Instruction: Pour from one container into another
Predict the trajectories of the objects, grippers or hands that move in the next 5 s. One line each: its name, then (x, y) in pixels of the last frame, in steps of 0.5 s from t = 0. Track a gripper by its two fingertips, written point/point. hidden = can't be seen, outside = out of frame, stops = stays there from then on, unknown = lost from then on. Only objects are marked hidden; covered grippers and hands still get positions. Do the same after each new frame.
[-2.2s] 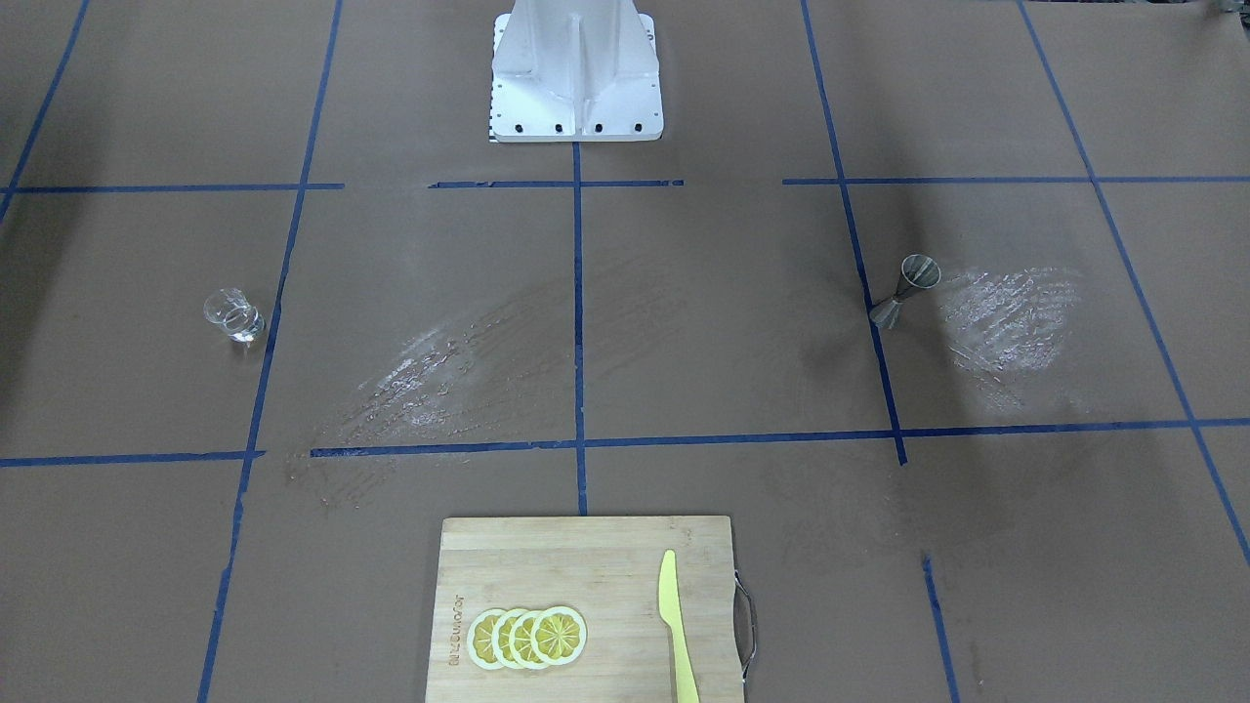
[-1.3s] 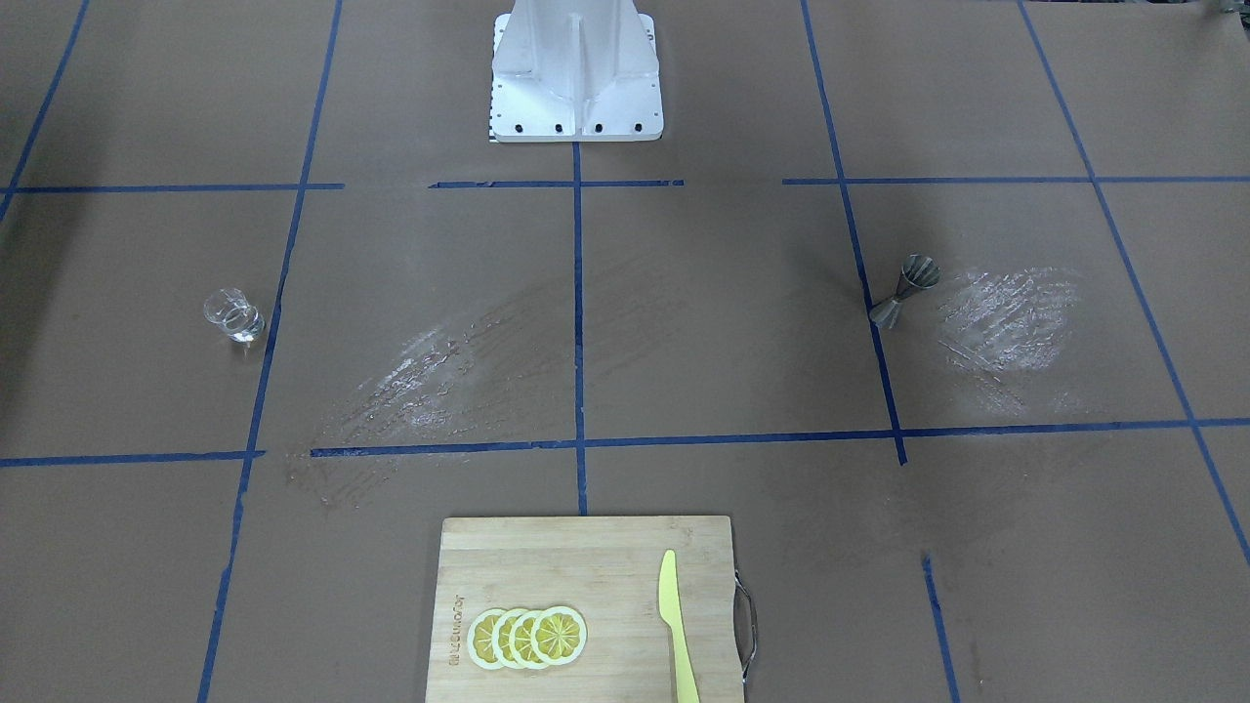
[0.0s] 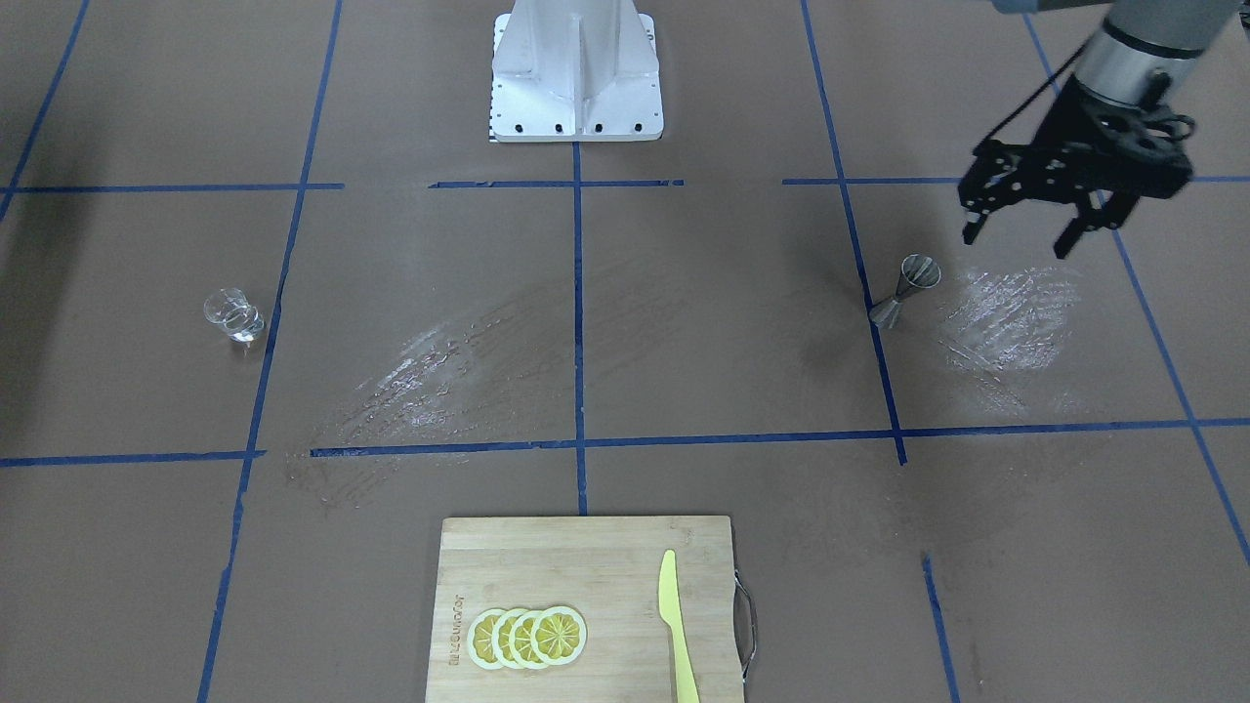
robot's left gripper: (1001, 224)/(923, 217) (904, 171)/(843, 184) (899, 217)/(847, 230) (913, 238)/(860, 248) (926, 265)/(870, 277) (934, 281)/(879, 294) (936, 294)/(881, 307) (933, 306)/(885, 319) (935, 311)/(890, 323) (935, 315)/(894, 326) (927, 319)/(896, 328)
robot's right gripper: outside outside outside outside (26, 183)/outside (65, 132)/outside (95, 123)/(16, 125) (109, 121)/(31, 123) stops

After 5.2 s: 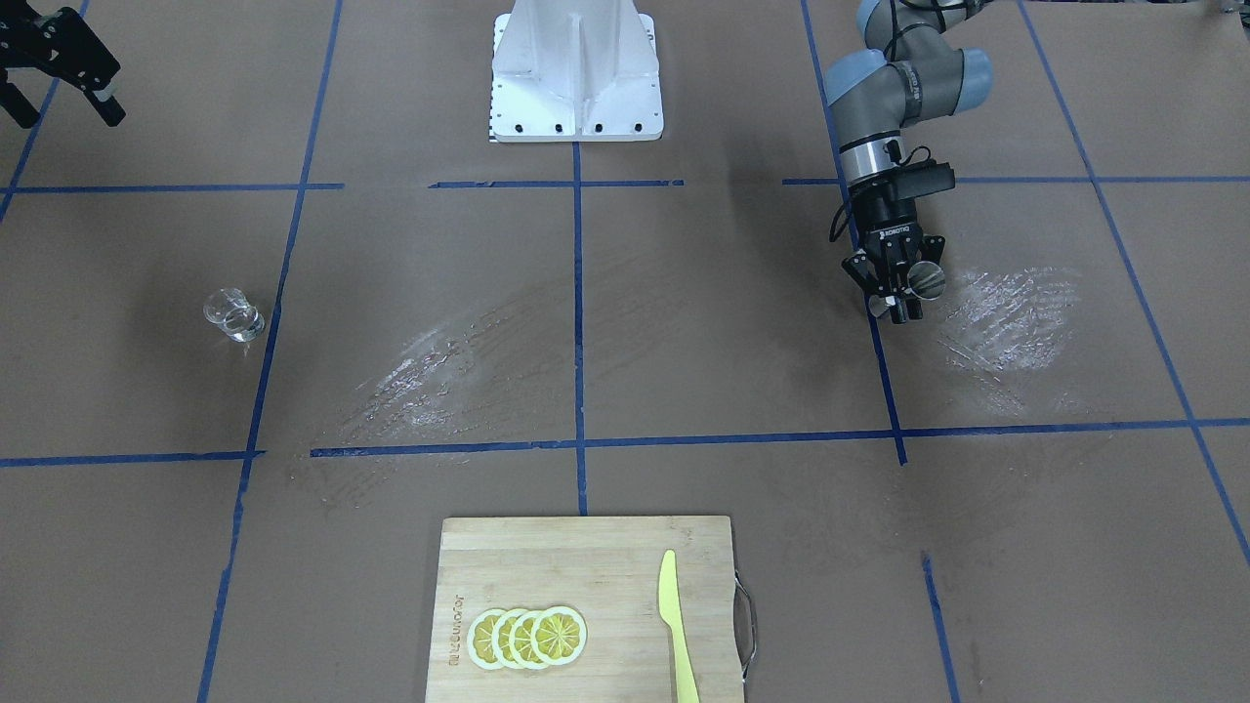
steel double-cone jigger: (906, 291) (891, 257) (887, 244) (887, 244) (883, 254) (879, 266) (877, 272) stops
robot's left gripper: (915, 321)/(902, 324) (895, 291)/(881, 293) (892, 281)/(877, 282) (891, 282)/(875, 282) (875, 293)/(859, 292) (879, 305)/(862, 305) stops
robot's right gripper: (116, 122)/(38, 124) (132, 137)/(51, 138) (212, 174)/(133, 172) (226, 226)/(152, 228) (221, 261)/(146, 267) (246, 293)/(172, 297) (261, 312)/(188, 315) (279, 323)/(209, 325) (280, 326)/(213, 328) (280, 326)/(214, 329) (285, 331)/(223, 334)

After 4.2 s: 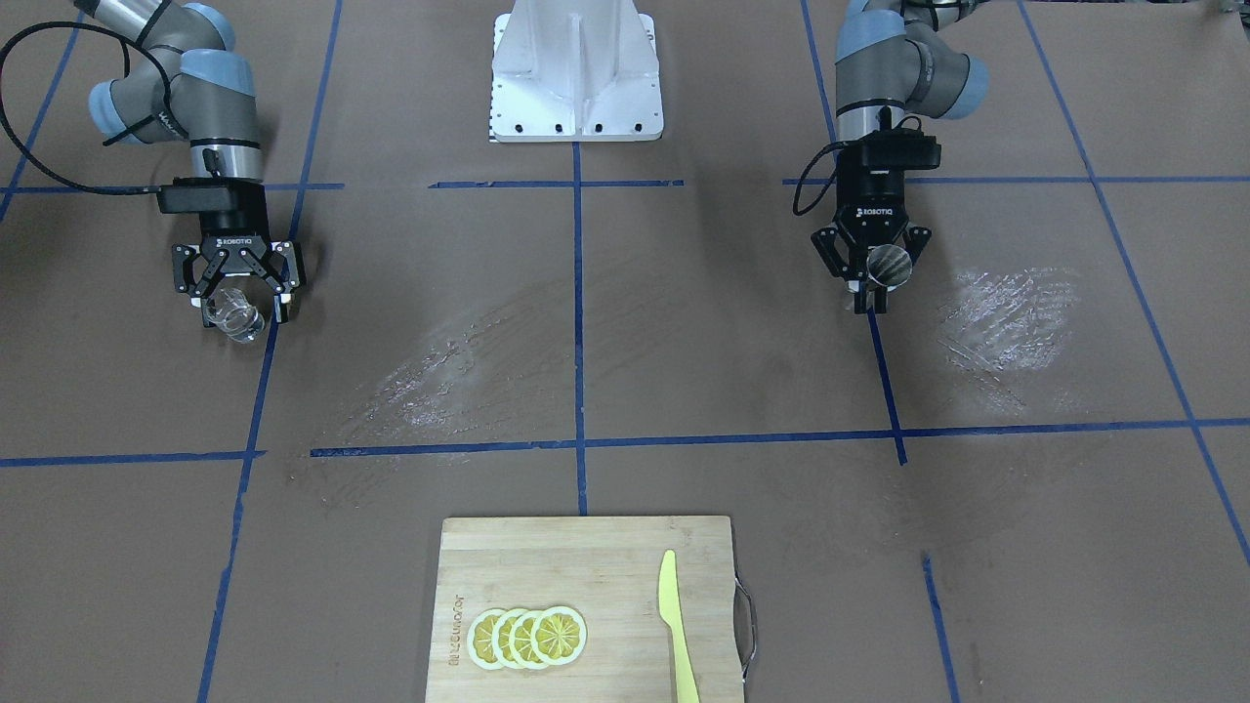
steel double-cone jigger: (877, 277) (876, 277) (875, 277) (864, 276) (837, 272) (762, 264) (684, 256) (608, 249) (572, 261) (542, 267) (534, 264)
small clear glass cup: (234, 316) (238, 316) (242, 316) (244, 315) (244, 311) (289, 289) (337, 267) (384, 245) (406, 240) (425, 239) (430, 240)
robot's left gripper: (879, 314)/(863, 314) (879, 314)/(864, 314) (879, 314)/(863, 314) (876, 314)/(860, 314) (846, 311)/(830, 310) (715, 294)/(698, 291) (629, 267)/(615, 260) (603, 283)/(590, 276) (571, 300)/(558, 292) (537, 298)/(525, 290) (521, 292)/(508, 284)
robot's right gripper: (280, 326)/(214, 329) (283, 328)/(219, 331) (280, 335)/(226, 337) (272, 339)/(230, 340) (270, 335)/(229, 339) (317, 314)/(273, 323) (378, 303)/(335, 316) (413, 267)/(372, 283) (431, 262)/(392, 278) (450, 266)/(412, 280) (450, 270)/(415, 283)

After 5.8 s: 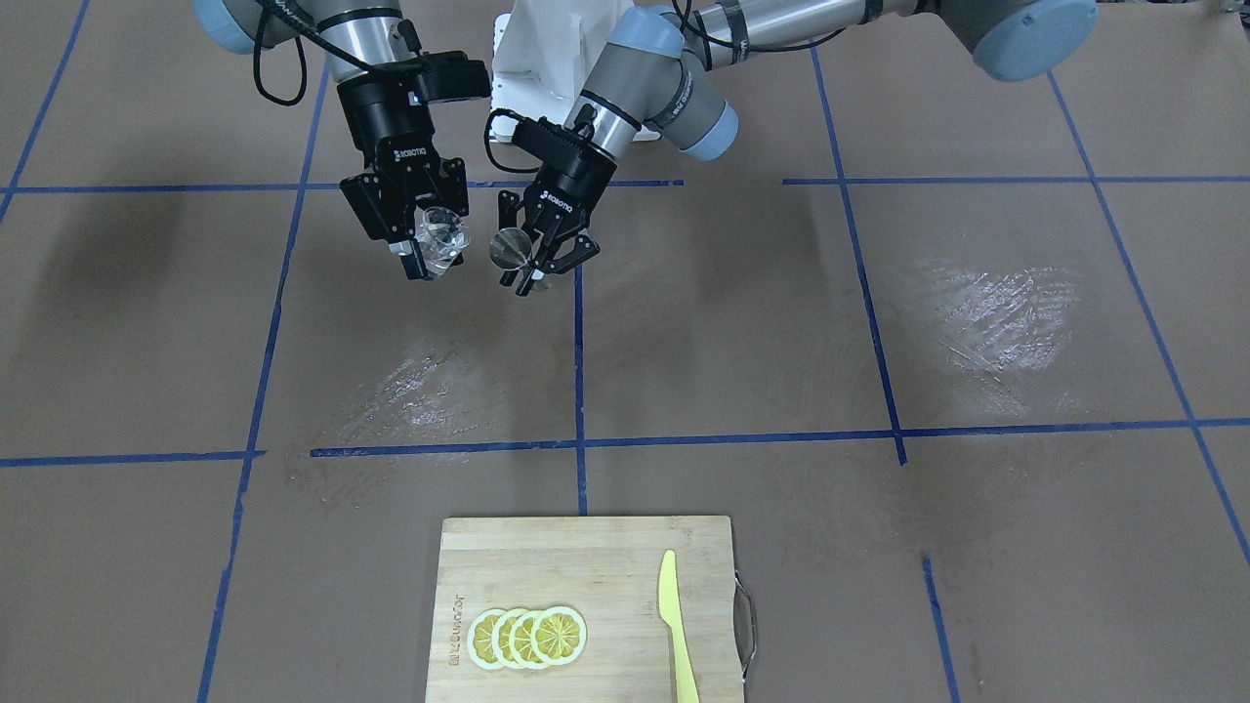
small clear glass cup: (437, 242) (445, 238) (452, 234) (454, 232) (460, 229) (466, 225) (469, 224) (463, 232) stops
robot's right gripper: (452, 270)/(420, 282) (457, 267)/(426, 278) (466, 262)/(437, 271) (461, 263)/(435, 270) (469, 257)/(447, 261) (485, 248)/(467, 249) (477, 255)/(459, 255) (467, 265)/(449, 264) stops

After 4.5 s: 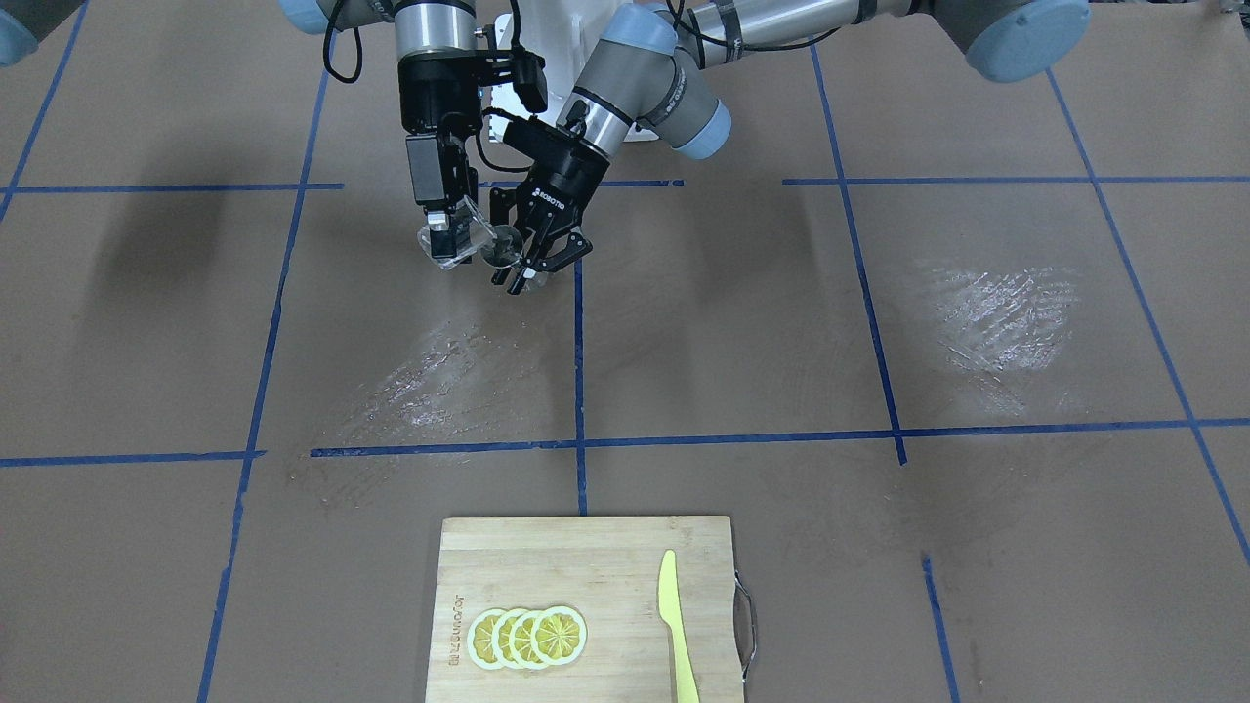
steel double-cone jigger: (512, 256) (512, 256) (512, 255) (513, 254) (514, 252) (554, 256) (598, 260) (645, 264) (763, 277) (881, 290) (957, 280)
small clear glass cup: (455, 234) (455, 232) (455, 230) (455, 228) (455, 227) (380, 246) (301, 266) (224, 286) (180, 293) (137, 301) (123, 304)
robot's left gripper: (510, 290)/(498, 282) (510, 290)/(497, 282) (509, 289)/(497, 281) (509, 289)/(497, 281) (511, 286)/(498, 278) (513, 278)/(500, 270) (552, 276)/(539, 267) (631, 305)/(616, 298) (772, 330)/(756, 325) (908, 332)/(892, 330) (972, 318)/(957, 318)
robot's right gripper: (458, 268)/(444, 264) (458, 266)/(444, 260) (461, 263)/(447, 257) (473, 256)/(453, 249) (462, 265)/(429, 259) (428, 277)/(378, 274) (339, 305)/(283, 305) (254, 318)/(199, 315) (186, 321)/(134, 316) (157, 334)/(108, 332) (154, 337)/(107, 335)

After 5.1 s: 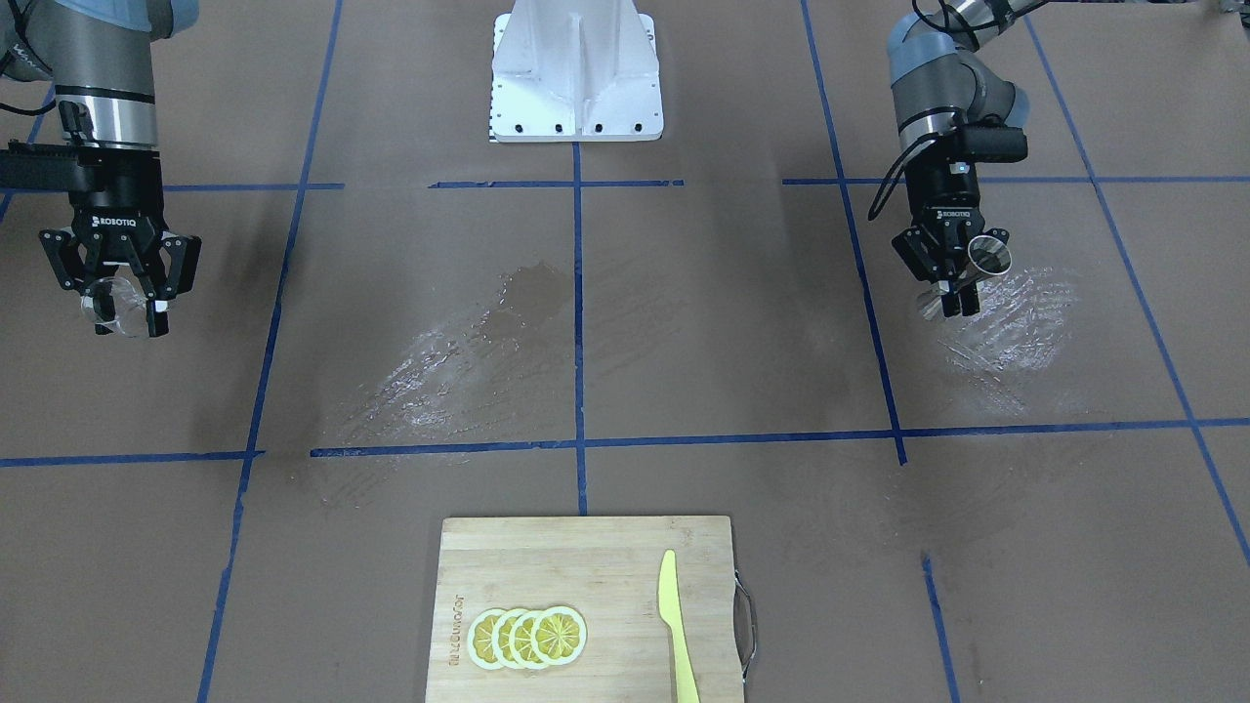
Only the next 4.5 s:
steel double-cone jigger: (965, 277) (947, 275) (929, 272) (919, 273) (911, 276) stops
small clear glass cup: (123, 305) (136, 301) (148, 298) (156, 298) (162, 299) (168, 301) (173, 299) (177, 298) (183, 298) (191, 300)
robot's left gripper: (971, 316)/(956, 316) (947, 308)/(933, 308) (931, 306)/(918, 306) (922, 306)/(908, 306) (911, 309)/(897, 309) (909, 310)/(895, 310) (911, 311)/(889, 311) (919, 305)/(873, 304) (937, 277)/(873, 272) (925, 266)/(863, 256)
robot's right gripper: (154, 338)/(107, 335) (156, 337)/(111, 334) (175, 332)/(129, 329) (184, 331)/(138, 328) (188, 333)/(143, 330) (193, 333)/(148, 329) (198, 330)/(153, 327) (200, 330)/(155, 327) (202, 330)/(157, 326) (214, 330)/(172, 326)

